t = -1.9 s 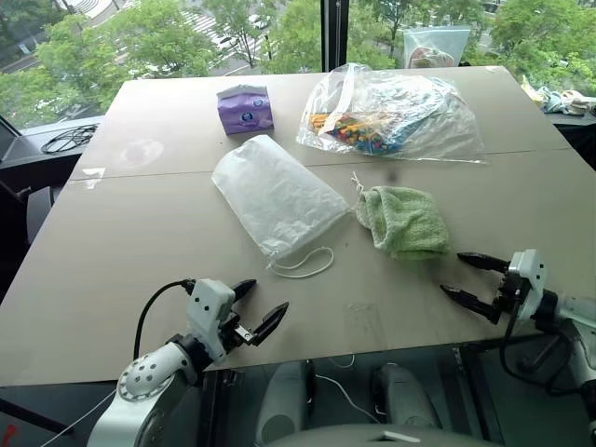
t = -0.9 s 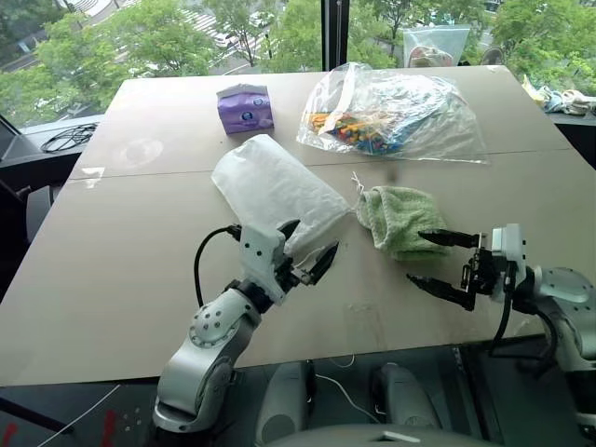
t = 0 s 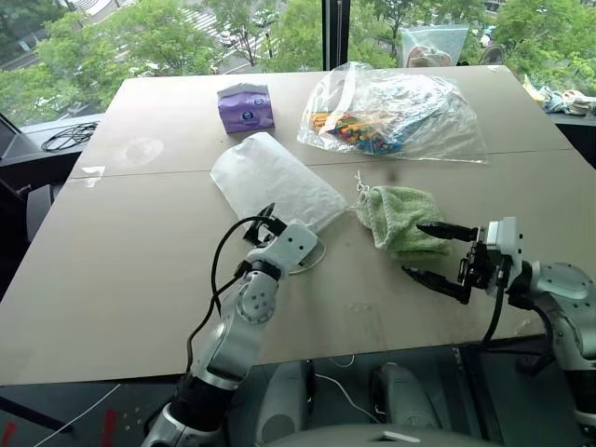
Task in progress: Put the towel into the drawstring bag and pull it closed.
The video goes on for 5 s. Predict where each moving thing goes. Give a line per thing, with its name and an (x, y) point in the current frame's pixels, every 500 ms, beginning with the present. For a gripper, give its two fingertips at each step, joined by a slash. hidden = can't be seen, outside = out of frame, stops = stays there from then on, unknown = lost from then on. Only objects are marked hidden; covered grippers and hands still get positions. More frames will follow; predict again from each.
white drawstring bag: (275, 191) (269, 184) (262, 180) (259, 178) (259, 177) (260, 175) (261, 173) (270, 176) (273, 174) (257, 180) (247, 183)
green towel: (403, 222) (403, 222) (403, 222) (402, 217) (402, 215) (404, 214) (407, 213) (347, 243) (324, 245) (318, 240) (311, 233)
left gripper: (274, 203)/(307, 233) (261, 200)/(292, 226) (265, 204)/(276, 214) (266, 206)/(271, 212) (262, 201)/(266, 206) (256, 189)/(260, 193) (250, 177)/(253, 181) (267, 188)/(271, 191) (278, 194)/(282, 197) (288, 199)/(292, 202) (296, 203)/(299, 207)
right gripper: (415, 225)/(401, 267) (416, 226)/(401, 268) (417, 215)/(399, 256) (413, 198)/(394, 229) (410, 201)/(395, 221) (410, 207)/(400, 221) (410, 214)/(405, 221) (356, 241)/(354, 248) (331, 244)/(330, 250) (319, 241)/(318, 246) (306, 235)/(305, 240)

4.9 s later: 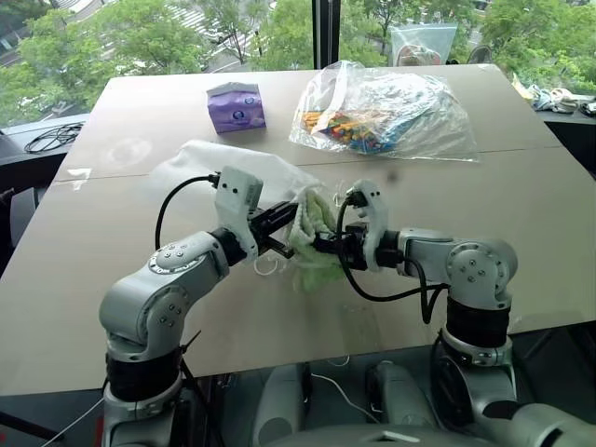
white drawstring bag: (242, 186) (236, 188) (235, 189) (247, 165) (277, 178) (289, 180) (289, 175) (289, 175) (287, 174) (288, 160) (304, 150)
green towel: (314, 237) (311, 224) (312, 215) (322, 189) (313, 184) (304, 184) (302, 182) (301, 181) (299, 180) (296, 161) (305, 151)
left gripper: (296, 203)/(299, 207) (301, 207)/(304, 211) (316, 217)/(319, 220) (334, 229)/(337, 233) (336, 231)/(338, 235) (308, 201)/(311, 204) (288, 172)/(291, 175) (286, 164)/(289, 167) (283, 162)/(286, 165) (269, 145)/(272, 148) (271, 132)/(282, 140)
right gripper: (309, 238)/(308, 244) (308, 221)/(307, 227) (313, 210)/(311, 216) (328, 186)/(325, 190) (326, 188)/(323, 193) (323, 186)/(321, 191) (334, 193)/(323, 203) (339, 196)/(323, 208) (337, 196)/(329, 203) (362, 122)/(358, 126) (355, 74)/(351, 78)

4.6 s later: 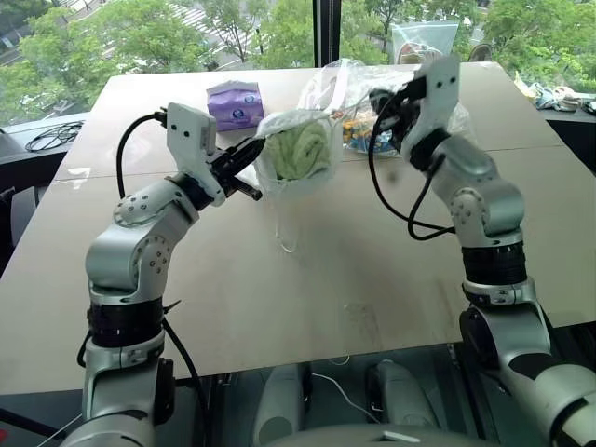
white drawstring bag: (290, 155) (307, 148) (318, 149) (320, 148) (321, 145) (322, 142) (320, 139) (325, 139) (296, 113) (299, 120) (311, 137)
green towel: (295, 153) (308, 151) (317, 158) (318, 158) (322, 155) (326, 155) (327, 152) (329, 150) (298, 116) (300, 125) (312, 145)
left gripper: (264, 138)/(266, 141) (273, 130)/(287, 140) (249, 185)/(264, 193) (283, 209)/(295, 219) (307, 203)/(319, 215) (316, 205)/(327, 218) (321, 207)/(326, 212) (277, 196)/(280, 200) (117, 86)/(122, 88) (72, 89)/(77, 90) (62, 126)/(67, 127)
right gripper: (373, 90)/(370, 94) (350, 70)/(346, 74) (346, 74)/(343, 77) (345, 73)/(341, 76) (348, 71)/(344, 74) (348, 71)/(345, 74) (348, 71)/(345, 74) (373, 63)/(369, 67) (403, 57)/(399, 61) (427, 75)/(424, 79) (451, 99)/(448, 103)

